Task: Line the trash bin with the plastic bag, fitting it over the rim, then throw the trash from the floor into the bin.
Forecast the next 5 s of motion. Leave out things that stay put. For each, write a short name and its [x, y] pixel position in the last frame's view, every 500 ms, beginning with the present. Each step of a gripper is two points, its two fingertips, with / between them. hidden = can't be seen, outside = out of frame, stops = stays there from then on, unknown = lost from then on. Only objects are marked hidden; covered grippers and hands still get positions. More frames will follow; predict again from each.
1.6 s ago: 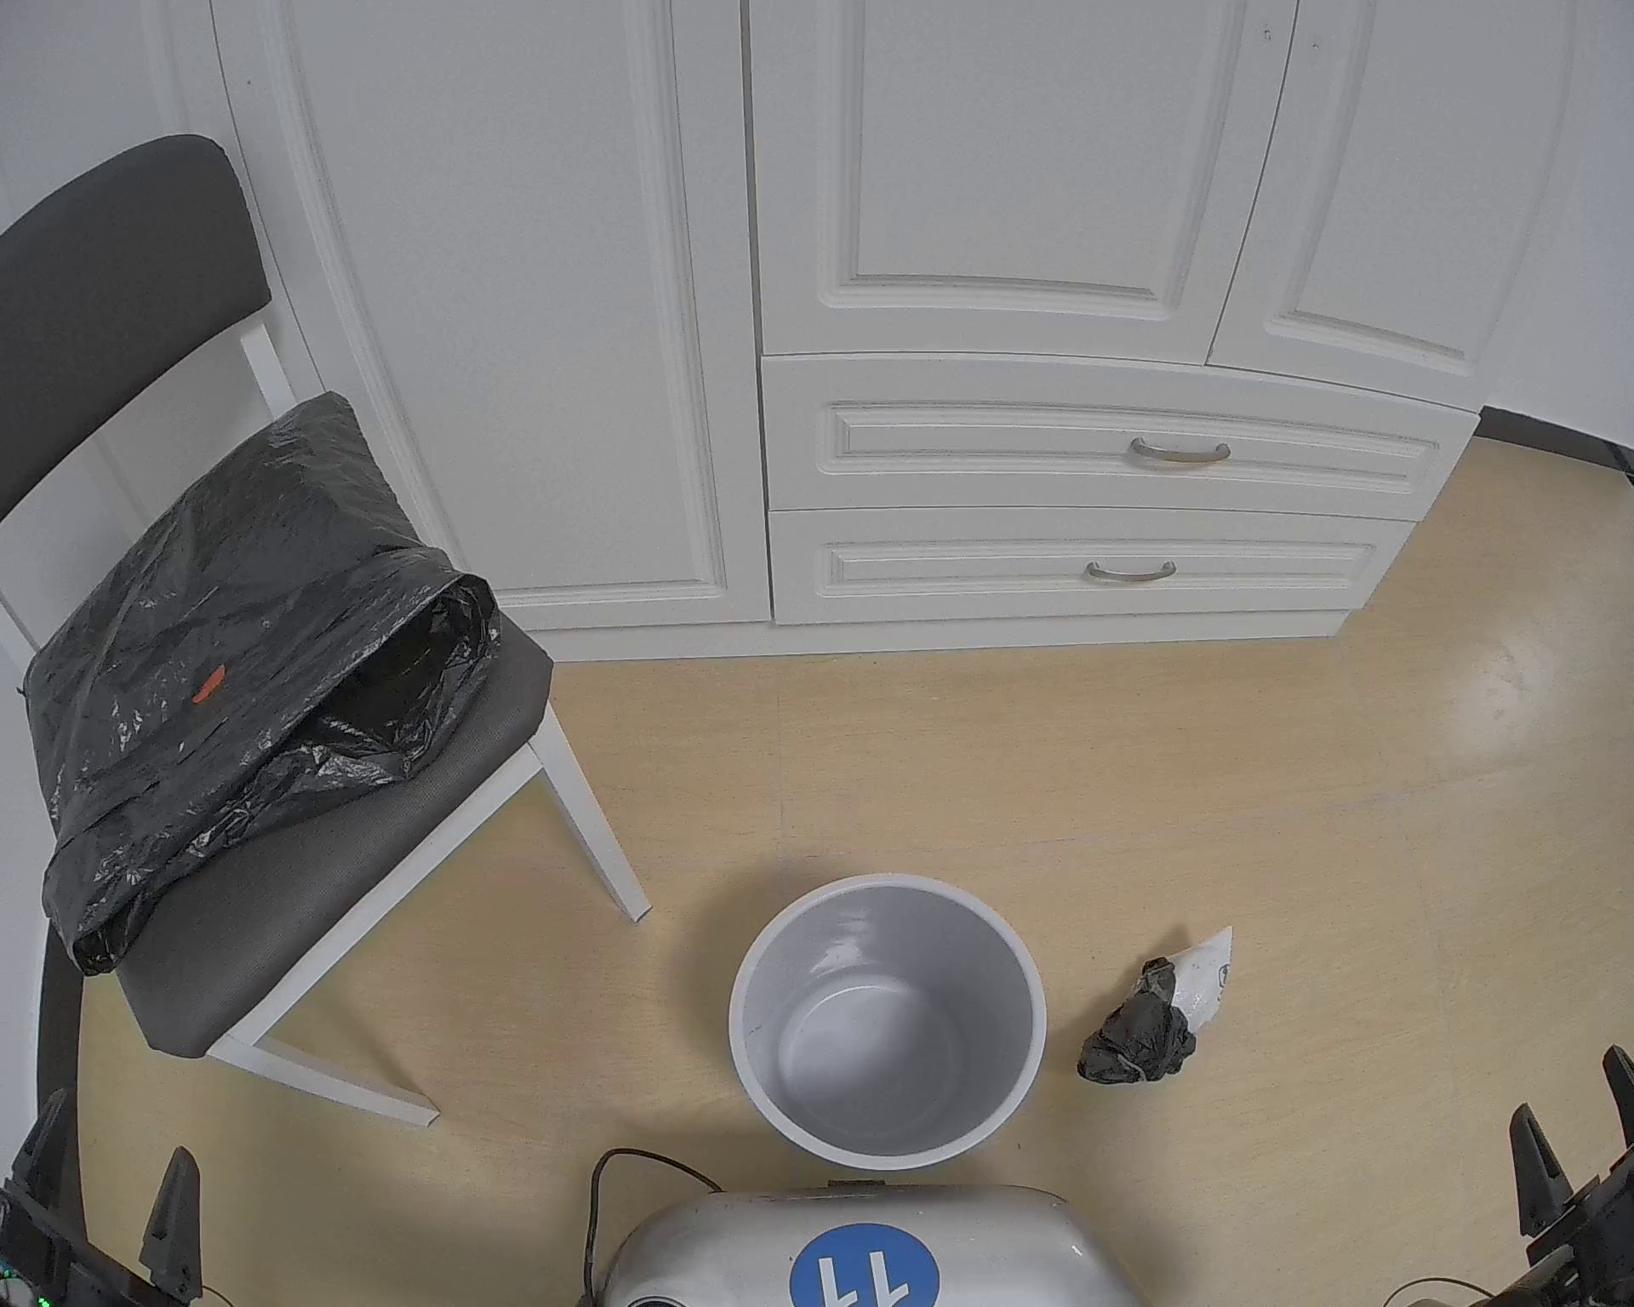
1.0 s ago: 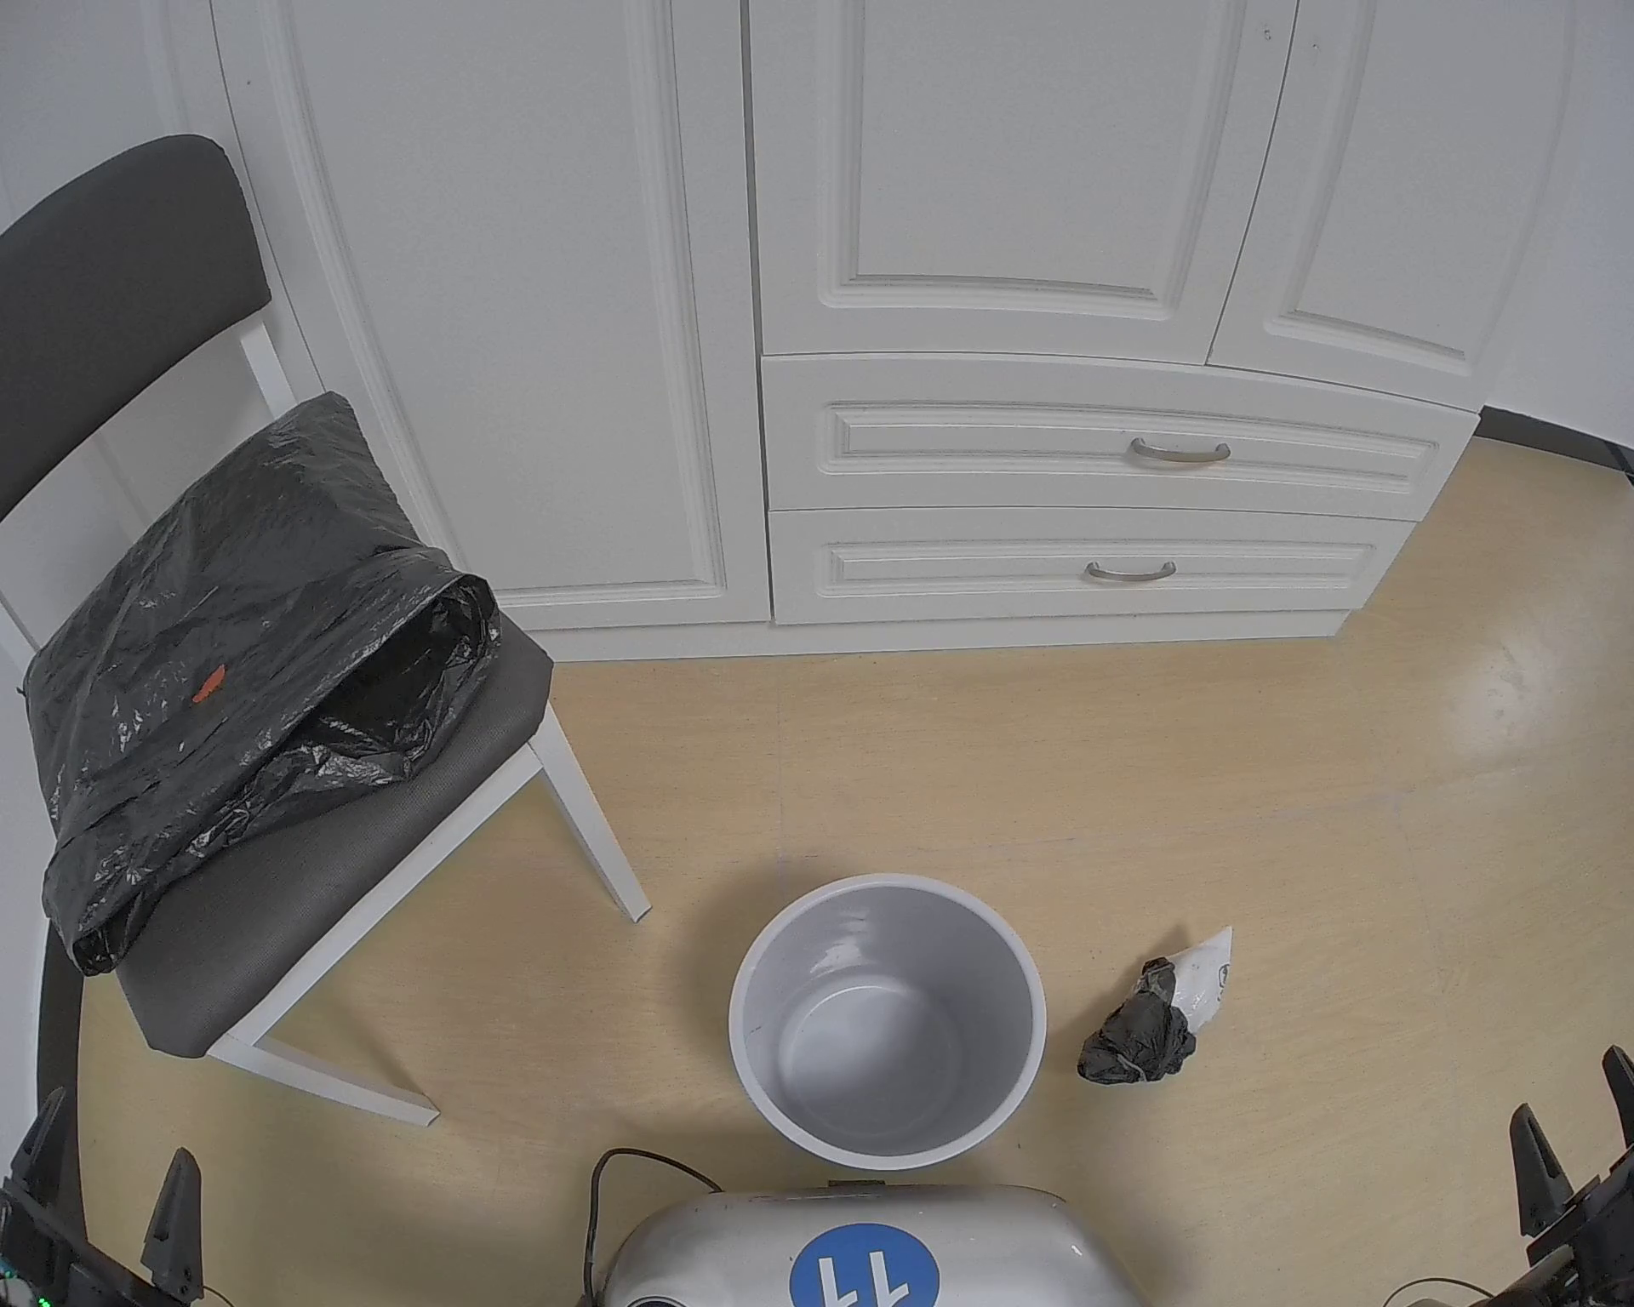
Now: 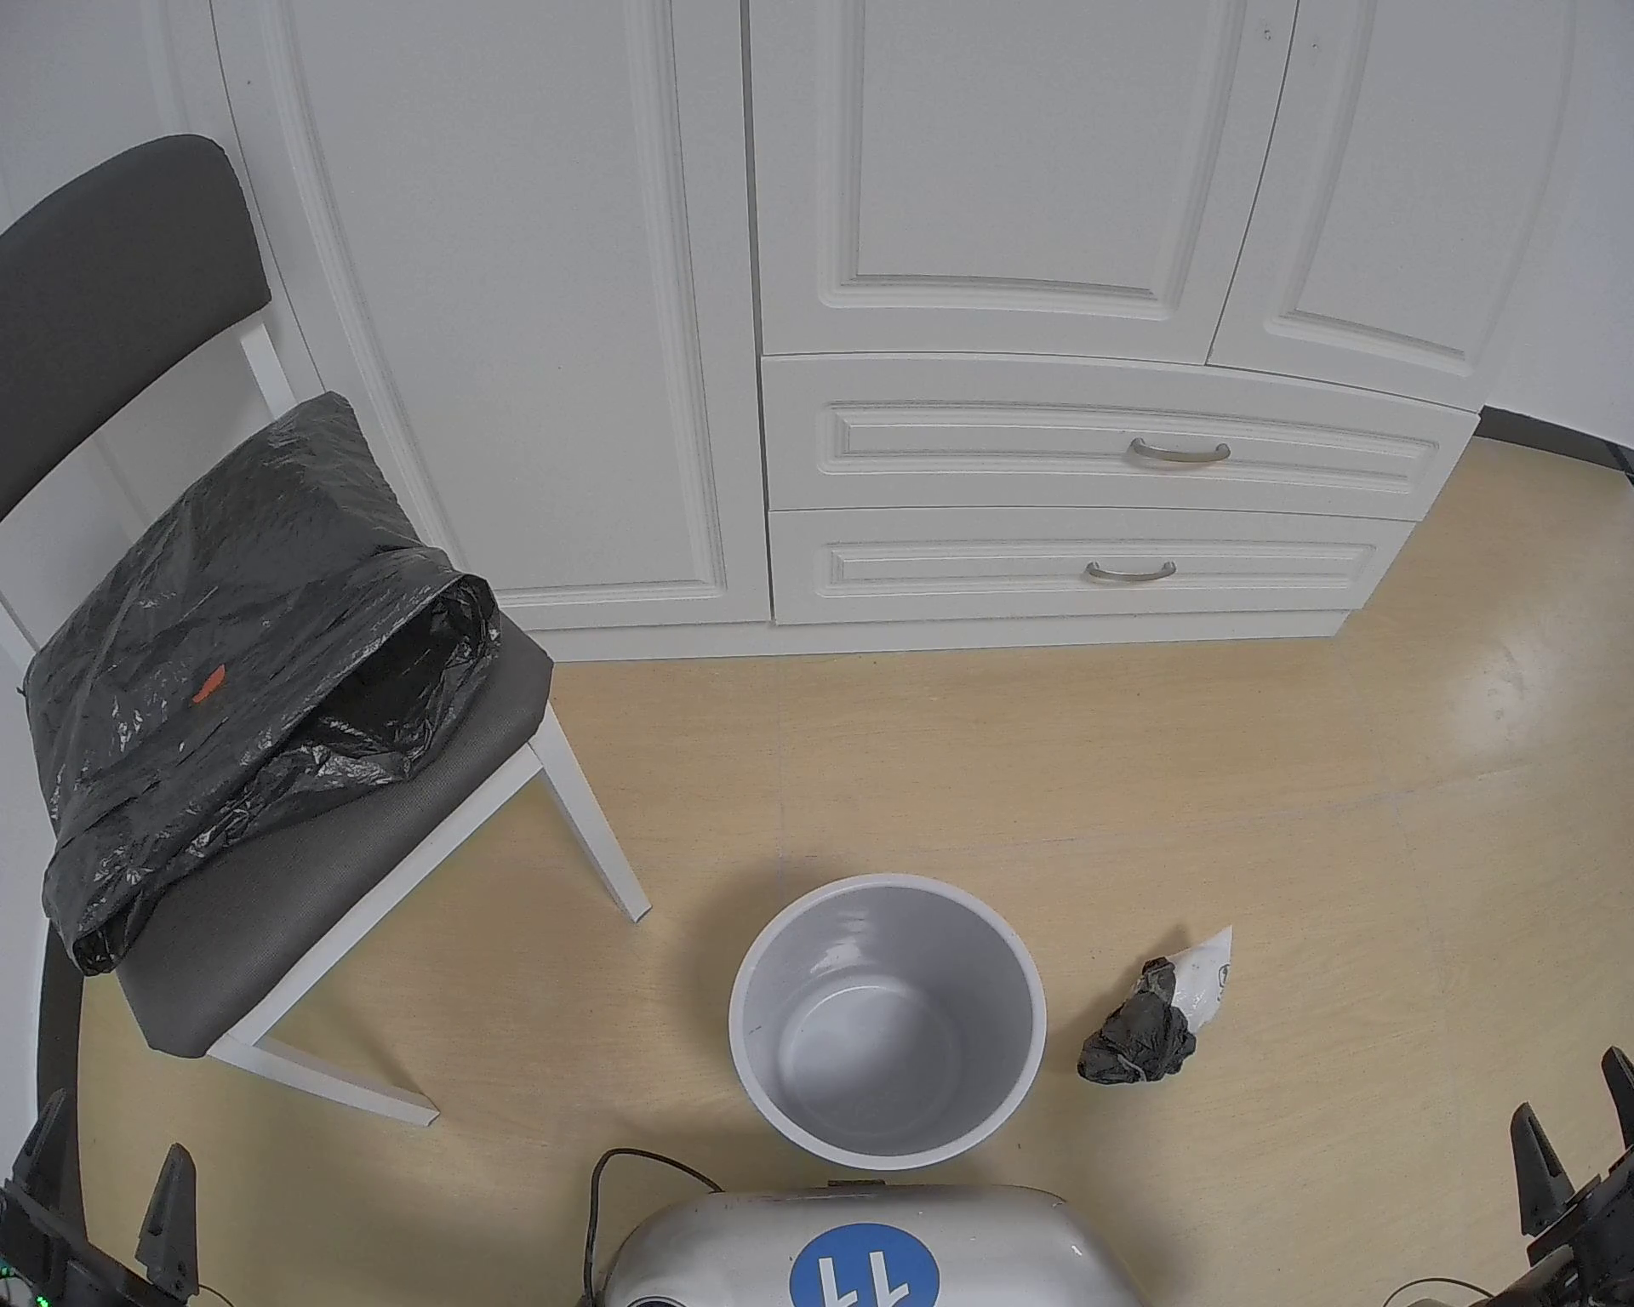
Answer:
robot's left gripper: [72, 1103]/[184, 1154] [71, 1101]/[184, 1154] [73, 1098]/[192, 1161] outside/[78, 1076] outside/[70, 1078] outside/[62, 965] outside/[52, 926] outside/[52, 983] outside/[44, 900] outside/[60, 950] [5, 930]/[106, 983]
robot's right gripper: [1521, 1111]/[1605, 1058] [1519, 1113]/[1607, 1055] [1513, 1120]/[1603, 1056] [1517, 1116]/[1605, 1056] [1532, 1102]/[1623, 1034] [1594, 956]/outside [1528, 709]/[1602, 711] [1358, 708]/[1461, 719] [1334, 736]/[1440, 742] [1320, 760]/[1428, 761] [1307, 778]/[1416, 774]

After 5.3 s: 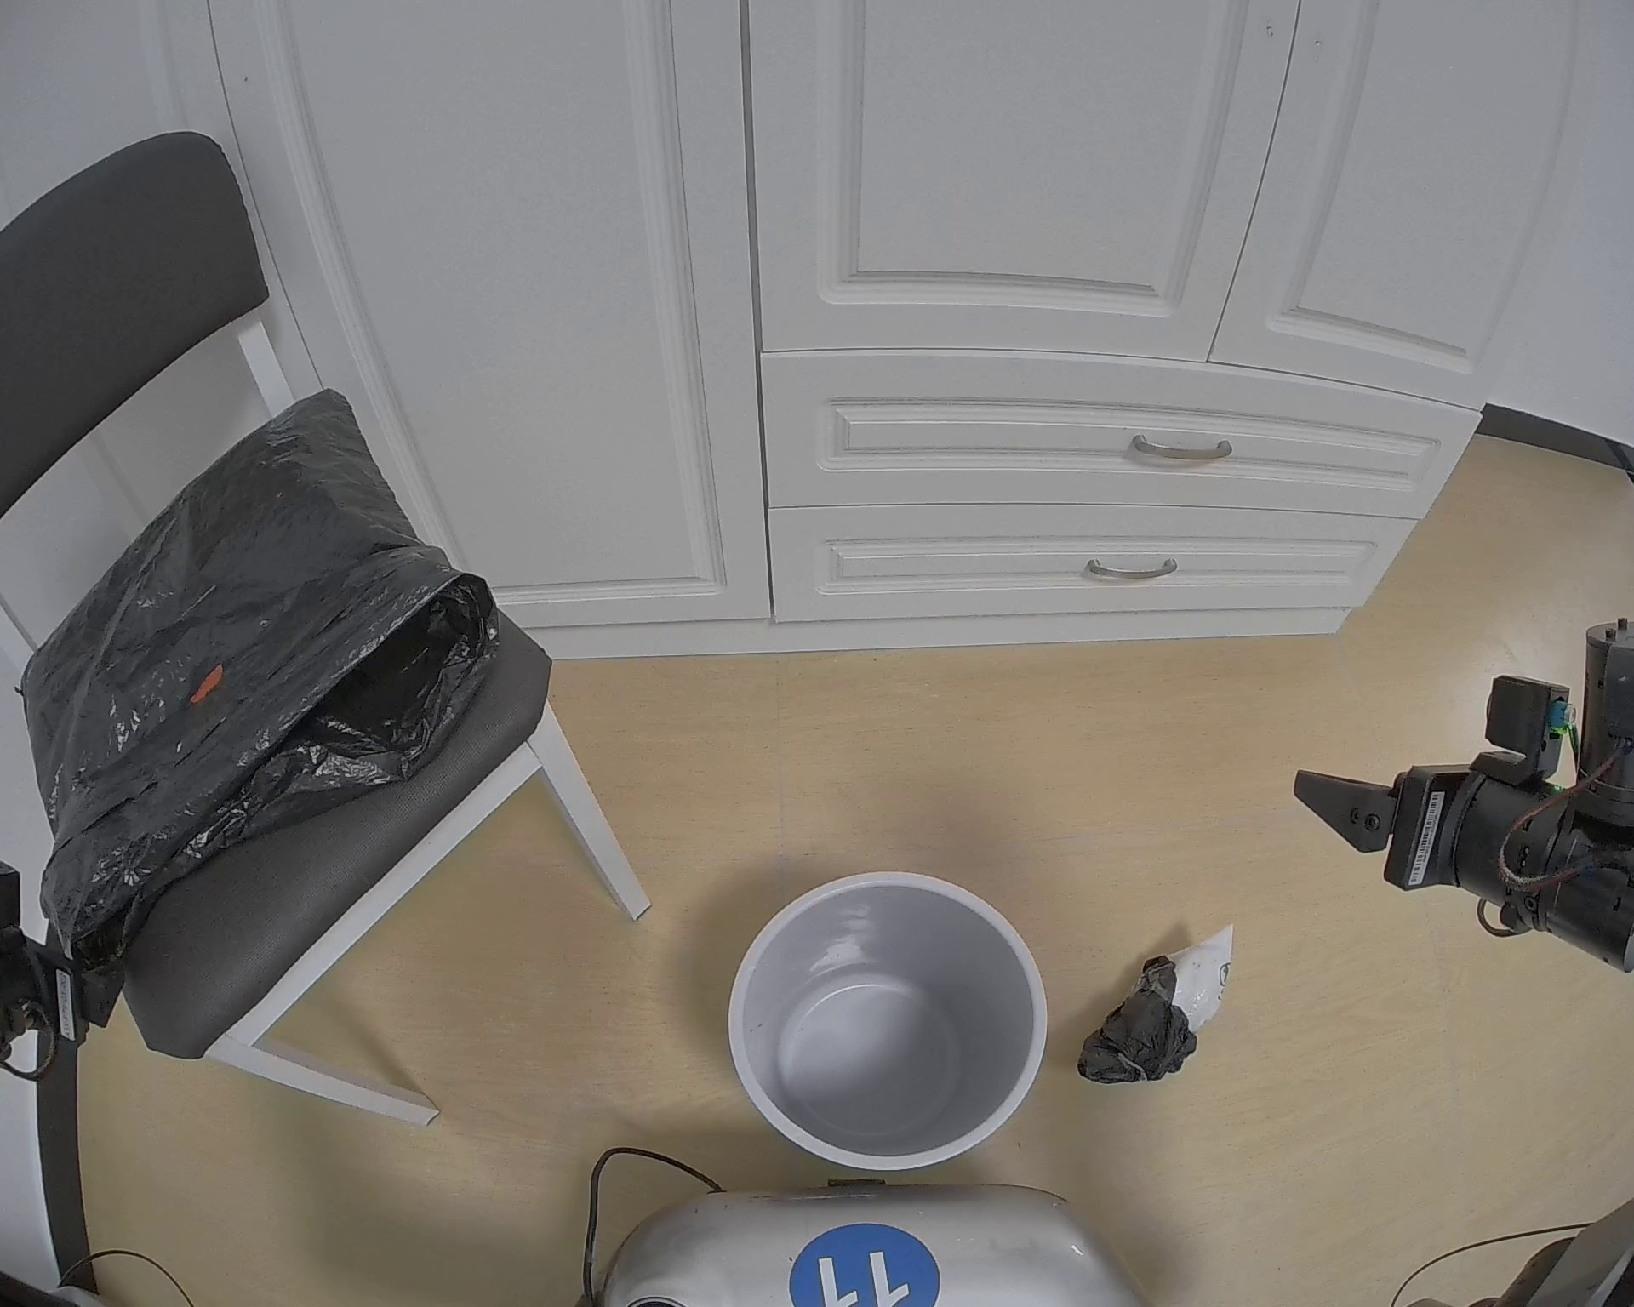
black plastic bag: [255, 669] [253, 663] [250, 654] [246, 647] [252, 647] [264, 648] [305, 653] [391, 665] [462, 674] [472, 672] [482, 670]
robot's left gripper: [18, 926]/[118, 974] [17, 896]/[112, 926] outside/[63, 841] outside/[18, 761] outside/[6, 757] outside [73, 697]/[79, 698] [217, 506]/[223, 505] [282, 374]/[288, 370] [304, 378]/[311, 374] [311, 375]/[318, 371]
robot's right gripper: [1304, 780]/[1413, 776] [1299, 778]/[1409, 772] [1299, 776]/[1409, 770] [1296, 776]/[1406, 770] [1295, 777]/[1406, 769] [1296, 775]/[1406, 768] [1249, 754]/[1367, 730] [1133, 719]/[1263, 689] [822, 1052]/[979, 941] [654, 1197]/[820, 1080] [547, 1207]/[713, 1133]

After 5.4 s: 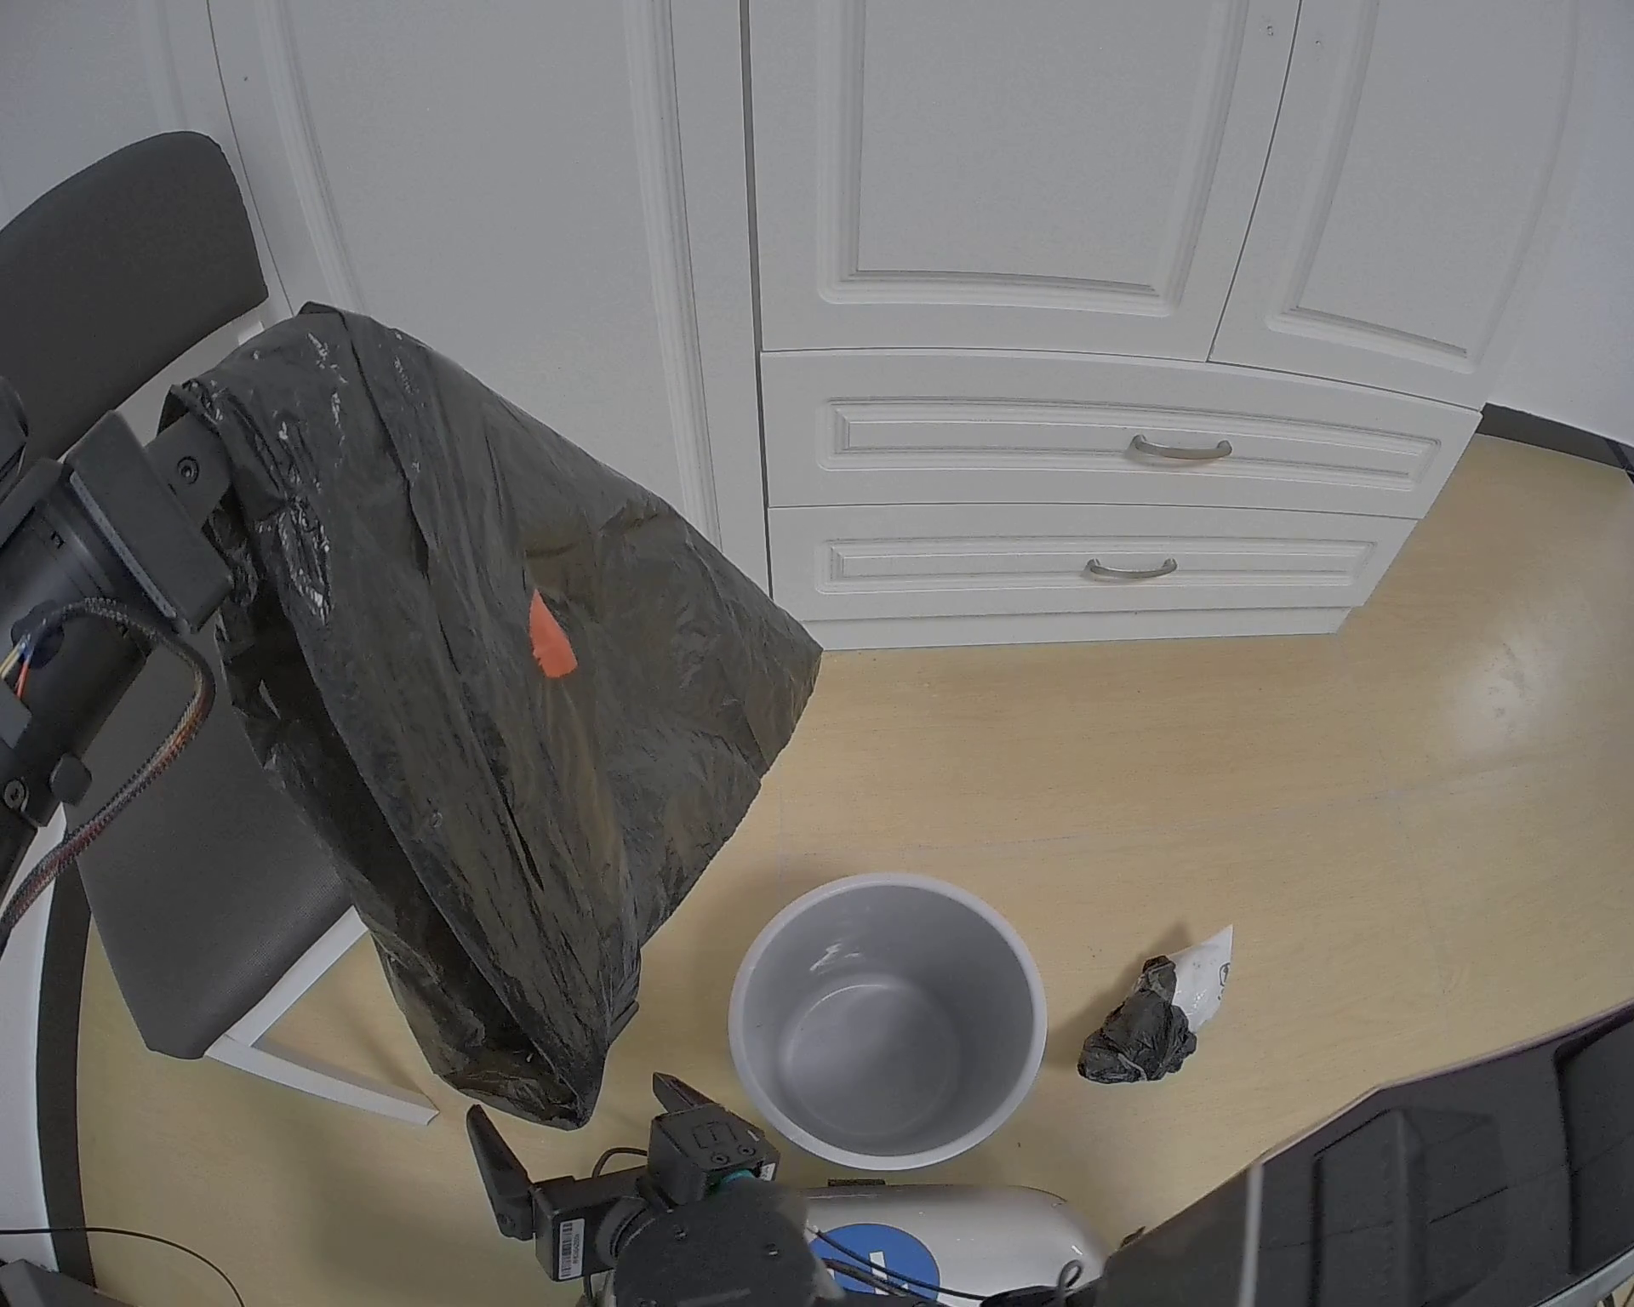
black plastic bag: [490, 669] [481, 638] [468, 608] [453, 578] [437, 563] [421, 557] [631, 541] [975, 657] [1154, 779] [1171, 822] [1139, 849]
robot's left gripper: [313, 366]/[320, 361] [297, 361]/[304, 356] [224, 318]/[230, 312] [207, 311]/[213, 305] [188, 287]/[193, 281] [183, 280]/[188, 273] [264, 317]/[270, 311] [811, 554]/[823, 552] [970, 706]/[980, 705] [1010, 693]/[1018, 692] [898, 936]/[906, 937]
robot's right gripper: [476, 1113]/[652, 1082] [571, 998]/[748, 976] [792, 748]/[962, 748] [772, 717]/[917, 739] [753, 716]/[883, 752] [795, 735]/[837, 747] [991, 502]/[997, 506] [1288, 523]/[1294, 524] [1336, 662]/[1341, 660] [1329, 723]/[1334, 719] [1204, 895]/[1210, 889]

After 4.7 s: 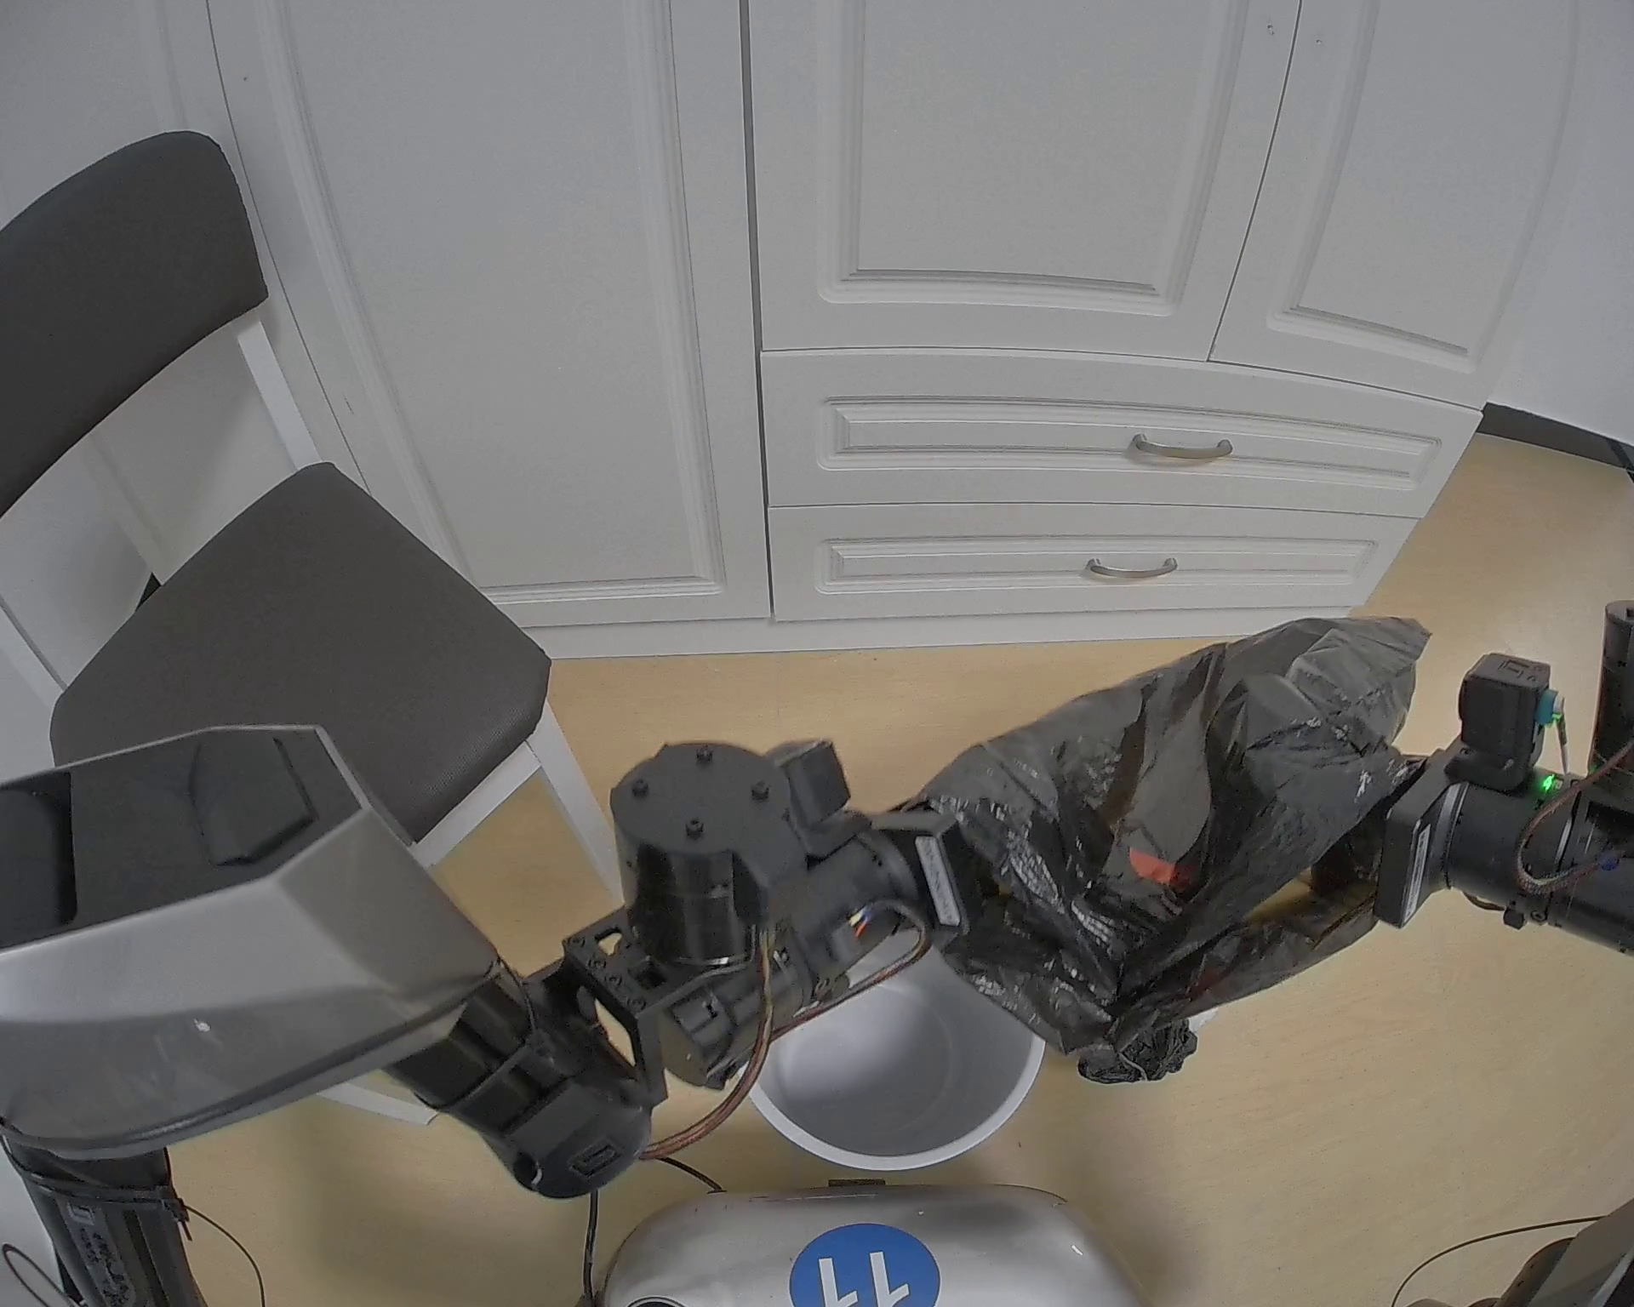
black plastic bag: [1169, 835] [1118, 859] [1067, 882] [1016, 906] [991, 881] [975, 860] [965, 840] [961, 821] [948, 801] [933, 781] [928, 767]
robot's left gripper: [967, 794]/[975, 794] [871, 963]/[879, 965] [854, 972]/[891, 980] [816, 1022]/[931, 1062] [832, 1029]/[948, 1072] [850, 1046]/[965, 1092] [859, 1005]/[980, 1041] [864, 987]/[987, 1013] [915, 992]/[922, 994] [901, 965]/[907, 966] [901, 961]/[908, 964]
robot's right gripper: [1303, 768]/[1309, 764] [1126, 923]/[1131, 916] [983, 942]/[990, 938] [955, 866]/[963, 864] [929, 855]/[937, 854] [876, 870]/[884, 869] [851, 866]/[859, 866] [845, 861]/[853, 861] [862, 843]/[870, 843] [887, 801]/[1041, 782] [1024, 768]/[1174, 724]

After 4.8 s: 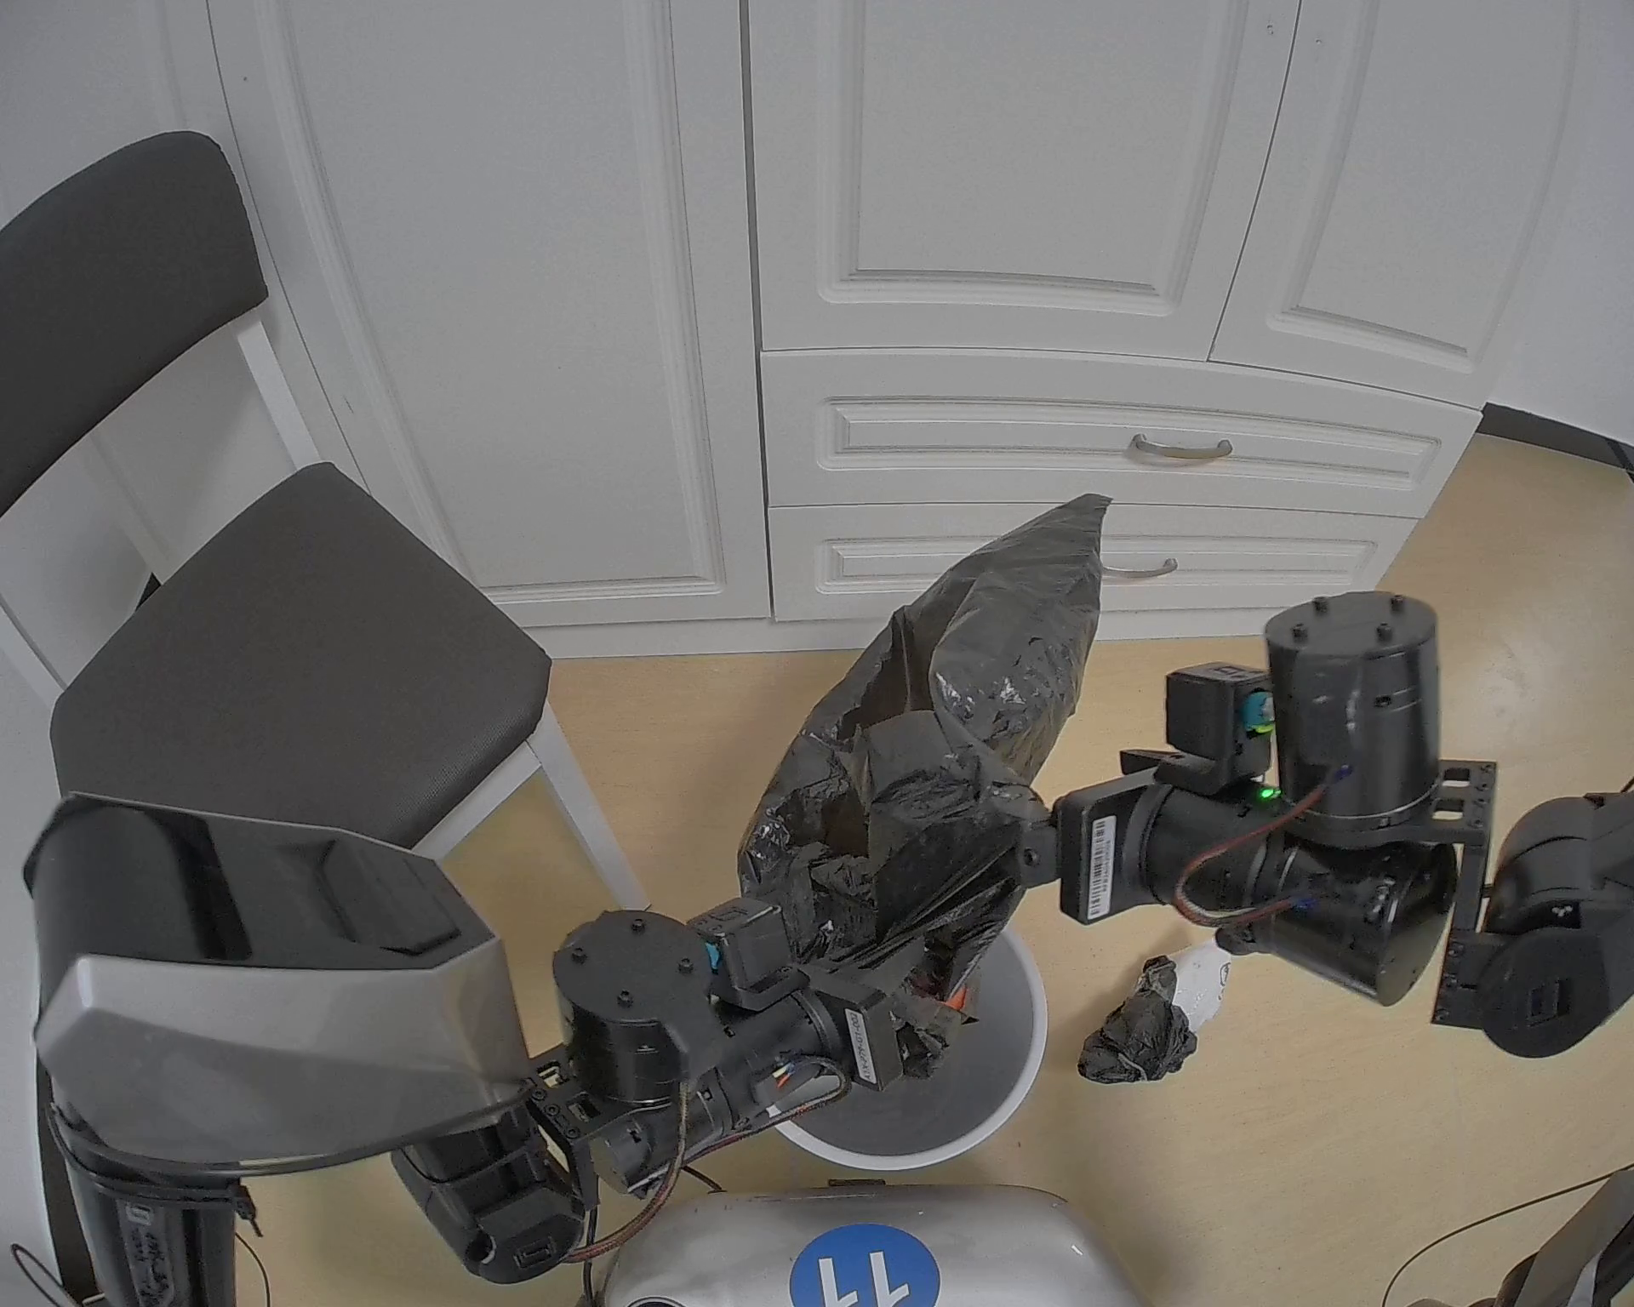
black plastic bag: [924, 768] [934, 766] [944, 763] [959, 769] [995, 812] [1031, 855] [1069, 923] [1064, 884] [1028, 845] [954, 933] [899, 995]
robot's left gripper: [895, 950]/[902, 952] [886, 959]/[893, 962] [905, 945]/[912, 948] [970, 897]/[977, 900] [982, 963]/[988, 967] [942, 1054]/[948, 1058] [1064, 1070]/[1071, 1076] [1013, 991]/[1020, 997] [1034, 905]/[1040, 910] [886, 1128]/[891, 1132] [811, 1105]/[815, 1109]
robot's right gripper: [973, 792]/[1126, 754] [1041, 797]/[1191, 736] [1017, 1078]/[1163, 907] [1271, 800]/[1356, 714] [1389, 623]/[1393, 622] [1351, 629]/[1355, 628] [1362, 620]/[1366, 620] [1364, 620]/[1367, 620] [1362, 620]/[1366, 621] [1339, 639]/[1343, 640] [1245, 719]/[1249, 719]

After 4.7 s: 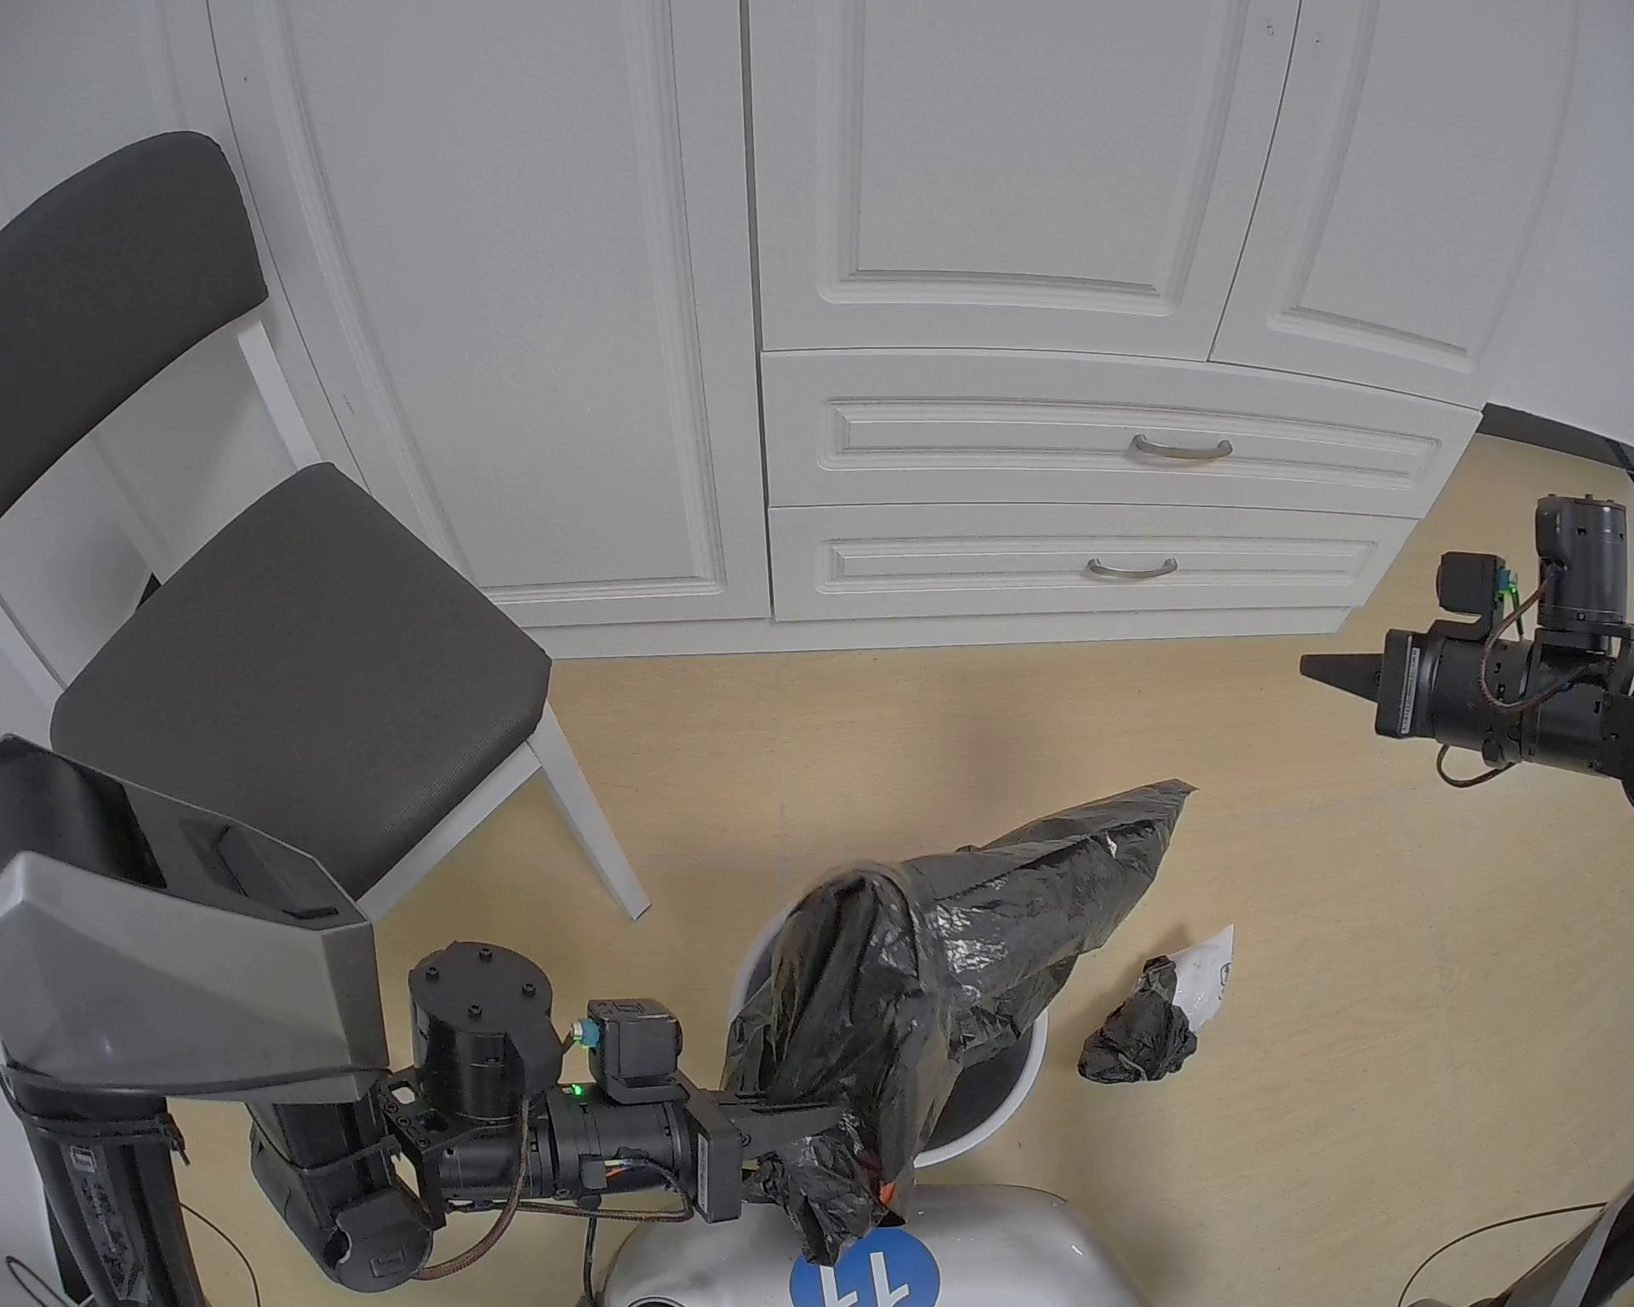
black plastic bag: [914, 985] [889, 1001] [865, 1017] [837, 1021] [850, 1007] [861, 997] [849, 1016] [835, 1033] [841, 1036] [851, 1036] [854, 1043]
robot's left gripper: [829, 1113]/[834, 1117] [795, 1126]/[800, 1130] [769, 1138]/[773, 1141] [759, 1125]/[763, 1128] [756, 1126]/[760, 1129] [752, 1126]/[757, 1129] [752, 1122]/[756, 1126] [741, 1102]/[746, 1105] [758, 1086]/[763, 1091] [791, 1086]/[796, 1091] [758, 1099]/[763, 1103]
robot's right gripper: [1304, 667]/[1308, 667] [1190, 764]/[1194, 763] [1002, 933]/[1007, 932] [874, 925]/[879, 925] [997, 851]/[1002, 851] [1122, 830]/[1127, 830] [999, 995]/[1004, 994] [914, 1107]/[919, 1105] [914, 1085]/[919, 1084] [953, 1105]/[959, 1104] [1004, 1003]/[1009, 1003]

